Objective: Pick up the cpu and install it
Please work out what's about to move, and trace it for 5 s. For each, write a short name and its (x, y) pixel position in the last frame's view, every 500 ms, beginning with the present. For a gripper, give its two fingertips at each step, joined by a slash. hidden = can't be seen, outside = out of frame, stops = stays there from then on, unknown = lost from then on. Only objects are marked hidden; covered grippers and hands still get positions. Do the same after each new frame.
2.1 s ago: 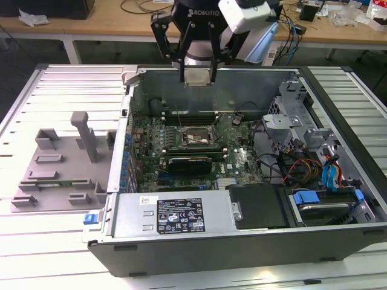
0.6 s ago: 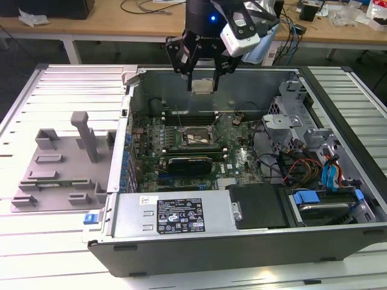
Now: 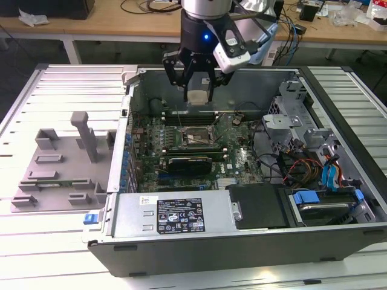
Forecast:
square silver CPU: (197, 97) (195, 102) (195, 105) stops
gripper: (208, 100)/(188, 101) (206, 105)/(186, 105) (205, 109)/(185, 109) (205, 109)/(185, 109) (205, 109)/(185, 109) (205, 109)/(185, 109) (205, 110)/(185, 108) (206, 110)/(186, 108) (206, 111)/(186, 107) stops

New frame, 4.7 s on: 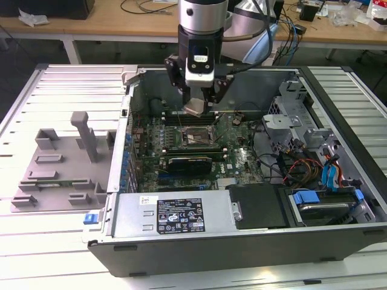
square silver CPU: (195, 107) (195, 108) (195, 108) (195, 109) (195, 110) (195, 111) (196, 112) (197, 113) (198, 115) (199, 116) (199, 119)
gripper: (205, 113)/(188, 106) (205, 114)/(189, 106) (204, 116)/(190, 106) (203, 117)/(192, 106) (202, 119)/(193, 106) (202, 119)/(194, 106) (200, 121)/(195, 108) (200, 122)/(195, 109) (202, 123)/(197, 110) (203, 126)/(200, 113) (202, 128)/(199, 114)

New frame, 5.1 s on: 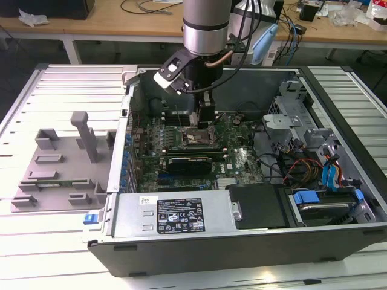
square silver CPU: (199, 119) (199, 121) (198, 123) (198, 126) (198, 129) (198, 131) stops
gripper: (202, 128)/(199, 115) (202, 129)/(199, 116) (202, 132)/(199, 119) (202, 135)/(199, 122) (201, 137)/(199, 124) (201, 140)/(198, 127) (201, 141)/(198, 128) stops

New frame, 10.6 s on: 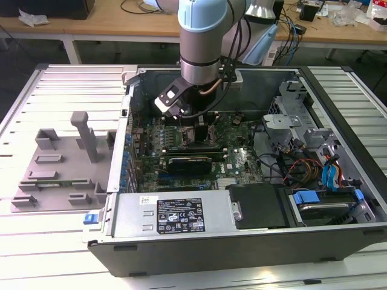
gripper: (199, 143)/(197, 126) (199, 140)/(197, 123) (199, 138)/(197, 125) (198, 135)/(198, 129) (198, 132)/(198, 132) (199, 132)/(199, 132) (199, 130)/(199, 130) (199, 130)/(199, 130) (199, 130)/(199, 130) (199, 130)/(199, 129) (200, 124)/(200, 124)

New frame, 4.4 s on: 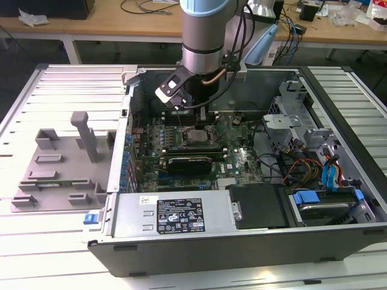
gripper: (199, 130)/(199, 130) (200, 125)/(200, 125) (201, 118)/(201, 118) (205, 118)/(205, 118) (213, 118)/(213, 117) (222, 117)/(222, 117) (233, 117)/(233, 117) (237, 117)/(237, 117) (236, 121)/(236, 121) (236, 122)/(236, 122) (232, 122)/(232, 122)

